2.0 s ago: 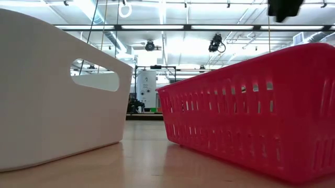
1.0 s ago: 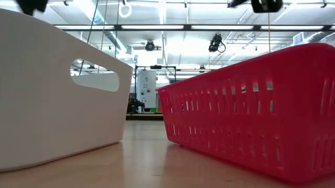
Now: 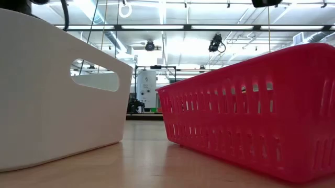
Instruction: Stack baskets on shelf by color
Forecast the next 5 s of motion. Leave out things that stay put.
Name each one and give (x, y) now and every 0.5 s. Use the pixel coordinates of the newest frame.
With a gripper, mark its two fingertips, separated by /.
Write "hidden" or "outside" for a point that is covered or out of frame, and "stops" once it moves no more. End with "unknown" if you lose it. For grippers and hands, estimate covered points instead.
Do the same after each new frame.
white plastic basket: (58, 92) (81, 78) (111, 57) (117, 60) (123, 62) (129, 58) (143, 44) (192, 26) (241, 7) (274, 27) (306, 46)
red slotted basket: (259, 112) (275, 113) stops
robot's left gripper: outside/(7, 104) (60, 100)/(61, 100) (95, 81)/(96, 81) (101, 79)/(102, 78) (108, 77)/(108, 77) (118, 59)/(120, 57) (127, 30)/(132, 23) (124, 6)/outside outside stops
robot's right gripper: outside outside/(183, 2) (166, 16)/(176, 28) (171, 19)/(181, 30) (165, 33)/(175, 42) (166, 51)/(174, 58) (175, 48)/(176, 49) (218, 34)/(218, 35) outside outside outside

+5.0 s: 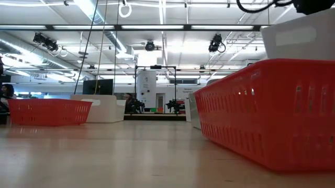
white plastic basket: (306, 46) (311, 53) (314, 64) stops
robot's left gripper: outside outside outside outside outside (125, 8)/outside (125, 3)/outside (125, 3)/outside (125, 3)/outside outside outside
robot's right gripper: outside outside outside outside (325, 0)/outside (268, 23)/(280, 36) (282, 43)/(293, 54) (292, 35)/(305, 46) (291, 18)/(305, 32) outside outside

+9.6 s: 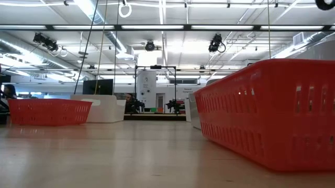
red slotted basket: (49, 112) (49, 112) (49, 112) (49, 112) (49, 112) (49, 112) (49, 112) (49, 112) (49, 112) (66, 90) (100, 48)
robot's left gripper: outside outside outside outside (102, 33)/(103, 29) (79, 57)/(83, 56) (65, 83)/(73, 83) (77, 98)/(89, 100) (73, 116)/(80, 120) (76, 116)/(77, 116) (106, 27)/(106, 27)
robot's right gripper: outside outside outside outside outside/(315, 5) outside/(233, 12) outside/(234, 7) outside/(231, 5) outside/(230, 4) outside/(234, 7) outside/(231, 6)

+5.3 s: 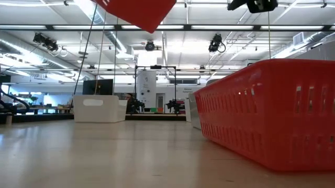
red slotted basket: (135, 5) (131, 14) (145, 27) (148, 28) (154, 26) (163, 27) (175, 22) (219, 5) (282, 3) (320, 2) hidden
robot's left gripper: outside outside (106, 27)/(105, 27) (109, 27)/(108, 27) (117, 25)/(117, 25) (131, 20)/(126, 20) outside outside outside outside outside
robot's right gripper: outside/(229, 11) outside/(210, 12) (187, 15)/(197, 28) (177, 29)/(189, 42) (181, 32)/(194, 46) (189, 41)/(194, 46) (199, 46)/(200, 46) (241, 18)/(242, 18) outside outside outside

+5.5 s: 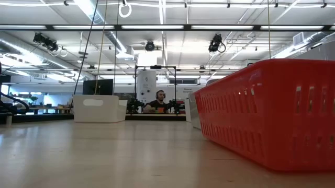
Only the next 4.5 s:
robot's left gripper: outside outside outside outside outside outside (131, 5)/outside (127, 14)/(131, 7) (121, 17)/(125, 11) (117, 17)/(121, 10)
robot's right gripper: outside outside outside outside outside outside outside (260, 17)/(263, 28) (258, 51)/(253, 64) (261, 66)/(251, 77)

